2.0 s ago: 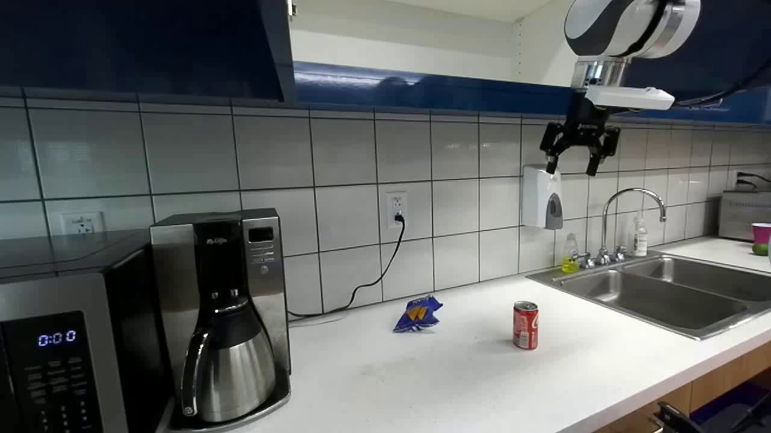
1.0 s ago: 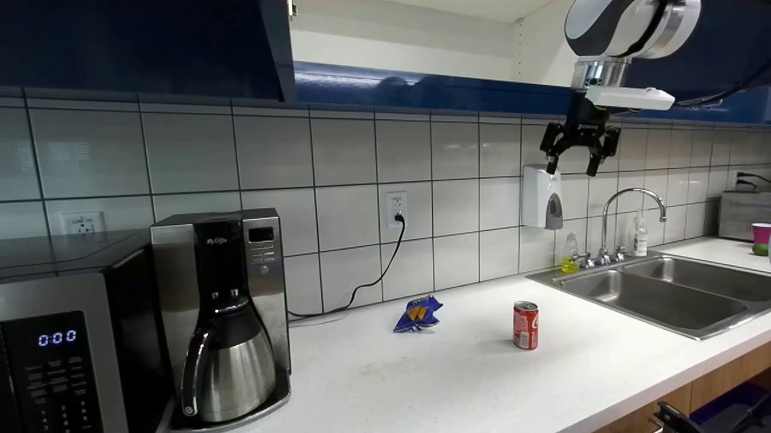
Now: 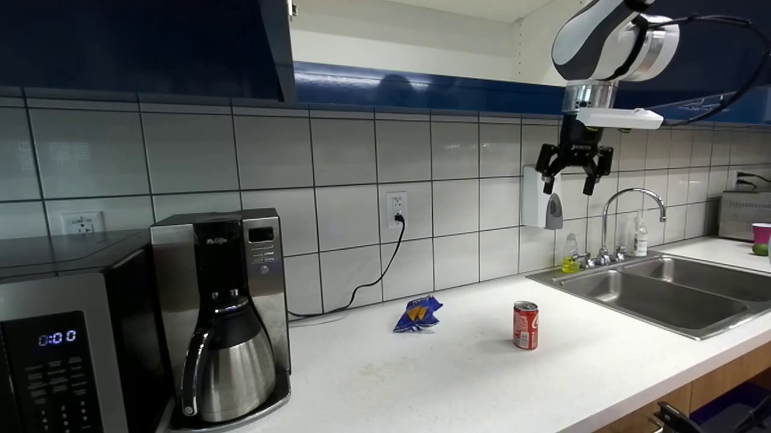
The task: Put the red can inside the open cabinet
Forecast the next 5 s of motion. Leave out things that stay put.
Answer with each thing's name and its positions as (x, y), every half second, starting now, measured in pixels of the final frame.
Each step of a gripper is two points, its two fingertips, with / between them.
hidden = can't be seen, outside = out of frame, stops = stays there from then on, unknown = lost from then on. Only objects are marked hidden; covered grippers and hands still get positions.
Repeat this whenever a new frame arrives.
gripper: (586, 194)/(550, 194) (573, 215)/(539, 217) (568, 249)/(535, 252) (560, 269)/(528, 273) (558, 286)/(528, 293) (562, 300)/(532, 308) (561, 312)/(531, 321) (548, 315)/(519, 324) (545, 315)/(515, 323) stops

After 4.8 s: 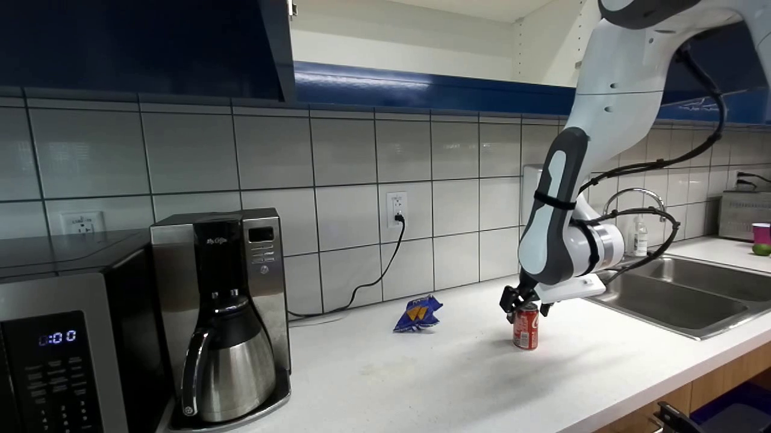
red soda can: (525, 326) (525, 326) (522, 321) (519, 316) (515, 309) (513, 290) (509, 268) (501, 239) (498, 212) (498, 192) (499, 172)
gripper: (541, 313)/(512, 322) (538, 314)/(512, 322) (534, 317)/(515, 323) (532, 314)/(512, 319) (524, 302)/(505, 307) (524, 283)/(505, 289) (518, 262)/(499, 267) (508, 232)/(490, 237) (508, 205)/(488, 208) (508, 185)/(487, 189) (507, 164)/(486, 167)

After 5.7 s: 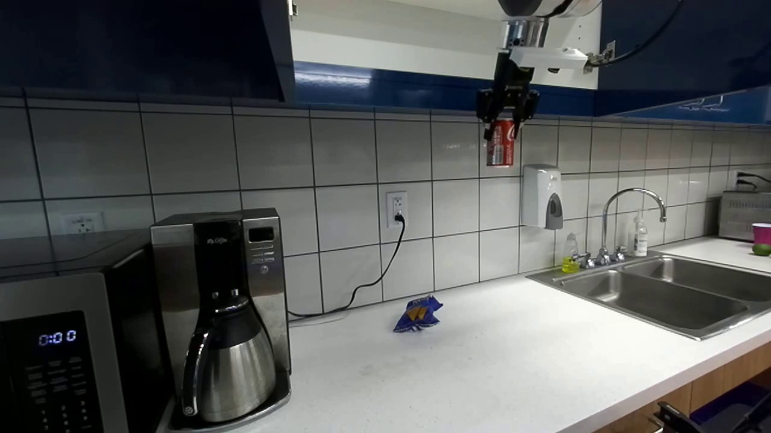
red soda can: (500, 143) (502, 117) (499, 100) (495, 86) (492, 73) (489, 59) (487, 44) (481, 39) (472, 45) (467, 51) (464, 55)
gripper: (511, 138)/(489, 139) (513, 112)/(491, 113) (510, 95)/(488, 95) (507, 81)/(484, 81) (503, 69)/(480, 67) (500, 52)/(477, 49) (499, 39)/(476, 36) (494, 34)/(471, 31) (484, 42)/(461, 39) (478, 50)/(455, 48) (475, 53)/(453, 51)

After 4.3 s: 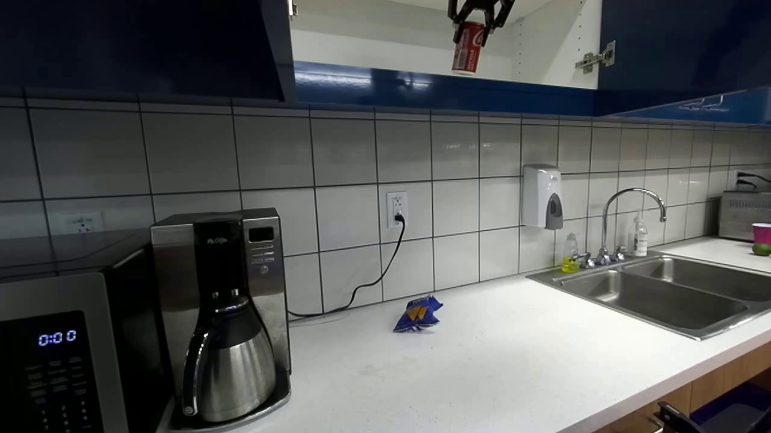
gripper: (480, 45)/(458, 42) (476, 52)/(453, 50) (475, 53)/(453, 51) (475, 53)/(452, 52) (474, 54)/(451, 53) (476, 58)/(446, 57) (478, 60)/(445, 60) (479, 55)/(445, 54) (482, 50)/(448, 50) (489, 40)/(454, 39) (498, 34)/(462, 34)

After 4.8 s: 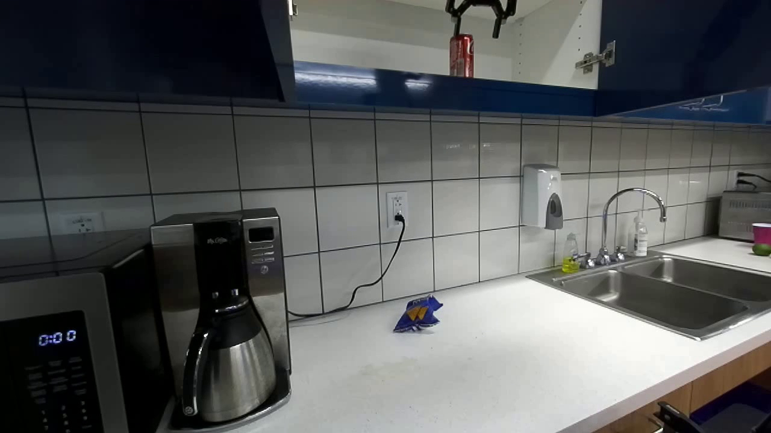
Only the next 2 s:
gripper: (494, 37)/(459, 36) (507, 32)/(470, 31) (525, 37)/(487, 36) (538, 51)/(500, 50) (546, 77)/(510, 76)

